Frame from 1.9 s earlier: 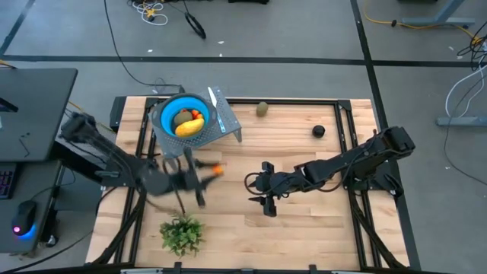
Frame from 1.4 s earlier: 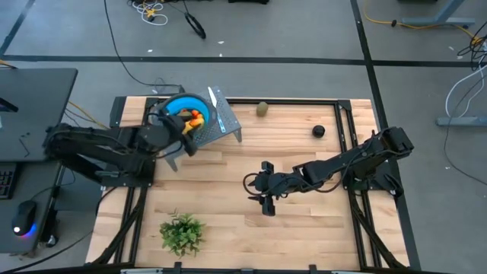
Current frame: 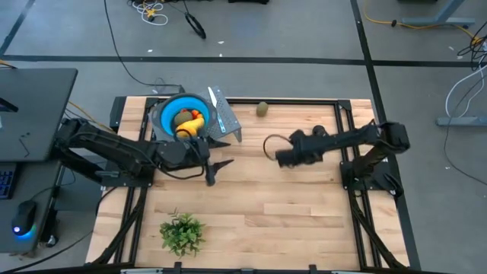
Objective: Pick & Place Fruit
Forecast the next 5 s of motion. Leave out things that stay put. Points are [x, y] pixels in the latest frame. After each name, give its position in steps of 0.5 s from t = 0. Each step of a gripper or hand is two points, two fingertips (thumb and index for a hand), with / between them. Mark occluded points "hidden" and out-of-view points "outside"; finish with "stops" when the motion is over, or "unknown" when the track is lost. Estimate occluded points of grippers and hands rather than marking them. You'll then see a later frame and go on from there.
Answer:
dark round fruit: [318, 132] [318, 132] [318, 132] [319, 133] [316, 136] [299, 145] [269, 164] [250, 158] stops
robot's left gripper: [230, 145]/[234, 160] [227, 146]/[230, 161] [224, 130]/[228, 146] [222, 116]/[228, 132] [223, 114]/[228, 129] [230, 130]/[232, 145] [237, 152]/[238, 165] [240, 160]/[242, 174] [246, 152]/[249, 167] [254, 155]/[256, 168] [253, 154]/[255, 164]
robot's right gripper: [305, 146]/[313, 140] [309, 135]/[319, 128] [309, 132]/[321, 126] [314, 138]/[325, 131] [315, 142]/[325, 135] [297, 150]/[305, 143] [266, 170]/[267, 159] [247, 165]/[246, 152] stops

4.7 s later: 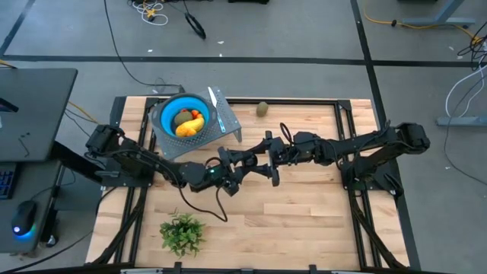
dark round fruit: [250, 161] [250, 160] [250, 160] [244, 153] [229, 136] [209, 119] [202, 114] [196, 110] [189, 107] stops
robot's left gripper: [252, 153]/[255, 165] [253, 155]/[255, 164] [253, 156]/[255, 165] [248, 148]/[252, 159] [229, 126]/[238, 139] [207, 111]/[217, 123] [186, 99]/[198, 109] [190, 99]/[204, 113] [197, 103]/[208, 118] stops
robot's right gripper: [246, 168]/[245, 154] [246, 168]/[245, 154] [246, 166]/[245, 151] [251, 165]/[250, 149] [254, 161]/[255, 145] [255, 163]/[256, 147] [256, 164]/[257, 148] [257, 158]/[261, 143] [267, 133]/[277, 121] [262, 112]/[272, 103] [259, 109]/[268, 100]

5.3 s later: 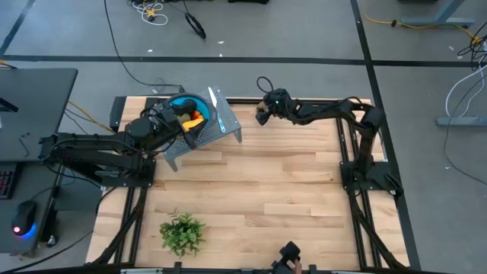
brown kiwi: [262, 109] [262, 109] [262, 109] hidden hidden hidden hidden hidden [263, 148] [258, 160] [252, 171]
human hand on the right: [288, 263]/[296, 260] [285, 260]/[294, 258] [285, 260]/[294, 258] [284, 263]/[294, 259] [286, 266]/[296, 261] [290, 270]/[300, 266] [291, 272]/[301, 269] outside outside outside outside
robot's left gripper: [197, 104]/[208, 119] [197, 104]/[208, 119] [197, 104]/[208, 120] [197, 104]/[208, 120] [198, 105]/[209, 120] [198, 105]/[209, 120] [198, 105]/[209, 120] [199, 106]/[210, 123] [207, 116]/[214, 137] [229, 154]/[228, 173] [243, 174]/[239, 190]
robot's right gripper: [257, 108]/[266, 100] [256, 108]/[265, 101] [257, 111]/[266, 103] [257, 117]/[265, 108] [258, 122]/[267, 111] [262, 125]/[271, 114] [264, 125]/[272, 116] [266, 124]/[271, 118] [266, 135]/[270, 127] [262, 169]/[262, 159] [249, 185]/[248, 174]

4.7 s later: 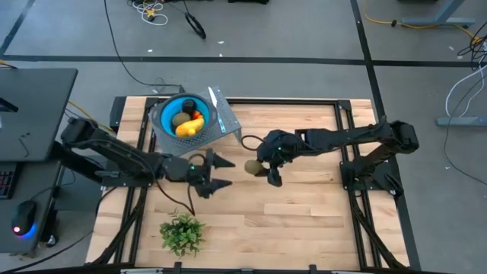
brown kiwi: [254, 167] [250, 174] [246, 180] [243, 182] [243, 182] [243, 180] [240, 174] [229, 156] [192, 115] [182, 115] [180, 119]
robot's left gripper: [235, 166]/[232, 183] [246, 173]/[242, 188] [247, 175]/[243, 190] [247, 178]/[243, 192] [246, 178]/[244, 189] [246, 177]/[243, 187] [241, 171]/[241, 183] [230, 151]/[235, 164] [185, 100]/[197, 111] [178, 105]/[190, 117] [184, 105]/[198, 120]
robot's right gripper: [256, 175]/[255, 165] [250, 189]/[248, 178] [247, 189]/[245, 178] [245, 190]/[243, 179] [245, 190]/[243, 179] [244, 187]/[242, 173] [250, 180]/[248, 164] [262, 167]/[263, 151] [264, 171]/[266, 156] [263, 171]/[264, 155] [261, 166]/[264, 151]

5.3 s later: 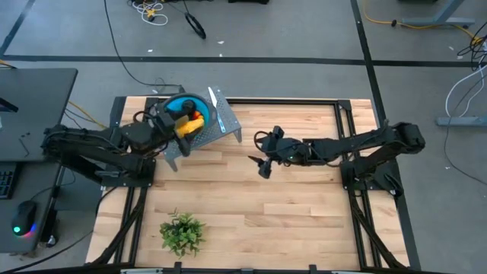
robot's left gripper: [191, 110]/[203, 126] [200, 135]/[205, 153] [214, 156]/[214, 168] [200, 167]/[200, 168] [180, 161]/[180, 161] [181, 159]/[181, 159] [183, 159]/[183, 159] [182, 161]/[182, 161] [183, 167]/[183, 167] [187, 163]/[187, 163] [188, 164]/[188, 165]
robot's right gripper: [250, 155]/[255, 141] [241, 152]/[247, 138] [270, 159]/[273, 148] [289, 162]/[289, 160] [300, 158]/[300, 157] [304, 158]/[304, 158] [304, 165]/[304, 165] [304, 161]/[304, 161] stops

